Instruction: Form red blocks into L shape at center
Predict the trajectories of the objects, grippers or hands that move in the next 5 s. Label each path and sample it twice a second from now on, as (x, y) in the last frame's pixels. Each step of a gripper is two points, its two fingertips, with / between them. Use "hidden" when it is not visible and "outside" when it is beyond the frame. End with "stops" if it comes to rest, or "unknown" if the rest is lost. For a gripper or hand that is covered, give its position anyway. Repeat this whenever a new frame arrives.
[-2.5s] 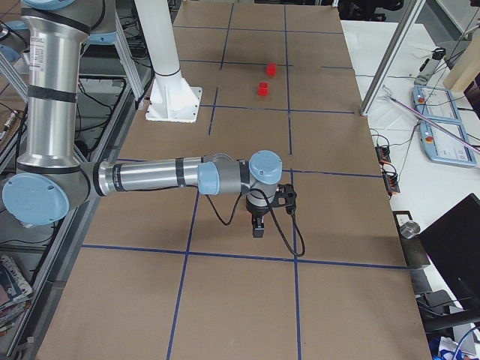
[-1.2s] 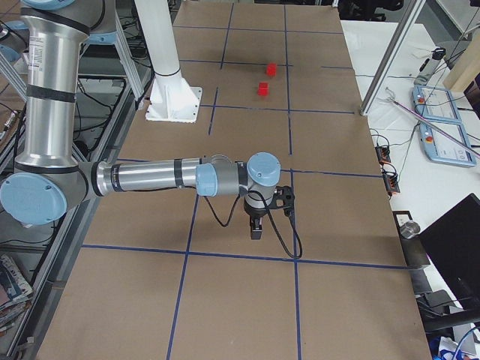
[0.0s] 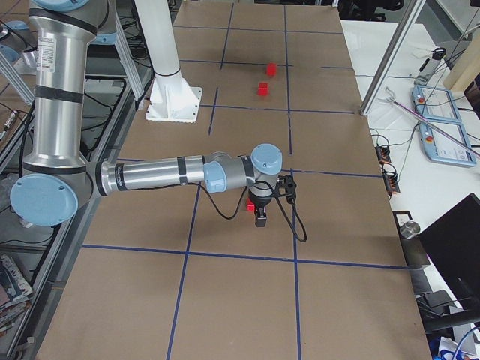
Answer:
red block: (253, 203) (253, 203) (253, 203) (253, 203) (258, 189) (263, 174) (265, 152) (259, 114) (254, 103) (251, 103) (249, 103)
robot's right gripper: (256, 199)/(259, 222) (258, 189)/(260, 209) (259, 186)/(263, 205) (256, 189)/(260, 208) (254, 192)/(258, 209) (258, 186)/(261, 197) (268, 146)/(270, 156) (263, 109)/(263, 117) (257, 97)/(255, 104) (255, 99)/(253, 105) (252, 98)/(251, 105)

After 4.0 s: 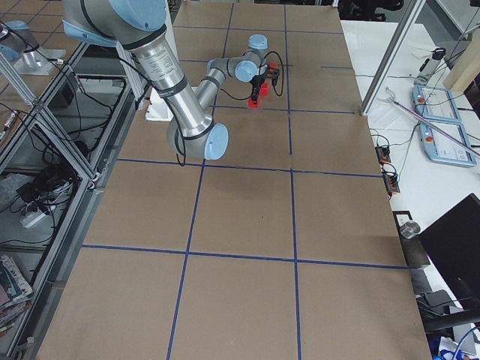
robot's left gripper: outside outside outside outside outside outside outside outside (276, 16)/(272, 19) (269, 45)/(266, 49) (262, 68)/(260, 75)
robot's right gripper: (257, 97)/(255, 104) (255, 99)/(253, 105) (252, 98)/(251, 105) (251, 99)/(250, 105) (250, 99)/(249, 105) (249, 100)/(248, 106) (249, 97)/(248, 107) (256, 86)/(254, 99) (256, 97)/(253, 111) (253, 107)/(250, 122) (253, 114)/(249, 129)

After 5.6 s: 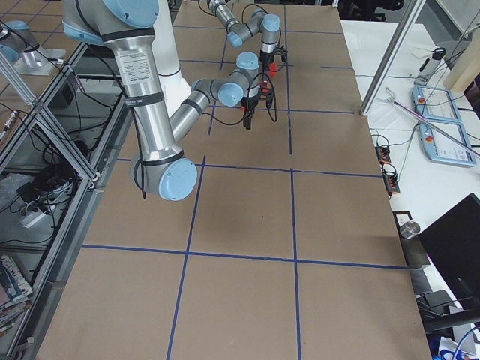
red block: (263, 88) (263, 88) (263, 88) (262, 90) (260, 94) (258, 98) (256, 102) (255, 104) hidden hidden hidden
robot's left gripper: (263, 77)/(263, 85) (262, 80)/(262, 89) (262, 83)/(262, 92) (261, 87)/(261, 92) (267, 87)/(268, 92) (259, 96)/(260, 102) (256, 99)/(256, 105) (254, 101)/(254, 107) stops

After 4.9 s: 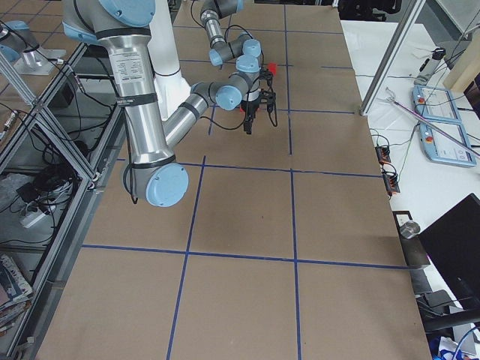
robot's left gripper: (251, 102)/(251, 108) (251, 102)/(250, 108) (250, 101)/(250, 109) (252, 97)/(252, 108) (268, 80)/(268, 89) (283, 56)/(280, 65) (279, 52)/(277, 60) (273, 58)/(273, 66) (271, 62)/(271, 71) stops

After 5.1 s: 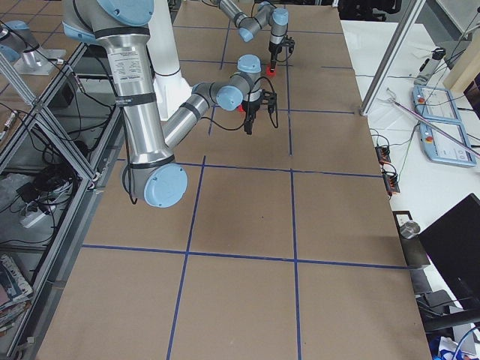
robot's left gripper: (271, 63)/(270, 72) (272, 66)/(271, 72) (273, 70)/(275, 76) (261, 80)/(268, 84) (253, 85)/(262, 87) (251, 88)/(260, 89) (248, 93)/(258, 93) stops

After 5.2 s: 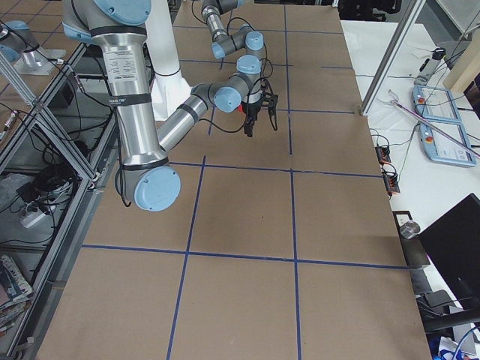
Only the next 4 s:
robot's left gripper: (244, 95)/(260, 95) (247, 91)/(263, 91) (254, 71)/(269, 74) (266, 50)/(275, 57) (277, 32)/(280, 39) (281, 10)/(279, 17) outside outside outside
robot's right gripper: (254, 121)/(250, 136) (255, 120)/(251, 135) (261, 125)/(256, 141) (271, 148)/(269, 166) (277, 176)/(277, 198) (271, 201)/(273, 226) (272, 209)/(273, 234) (269, 214)/(270, 239) (268, 213)/(269, 238)

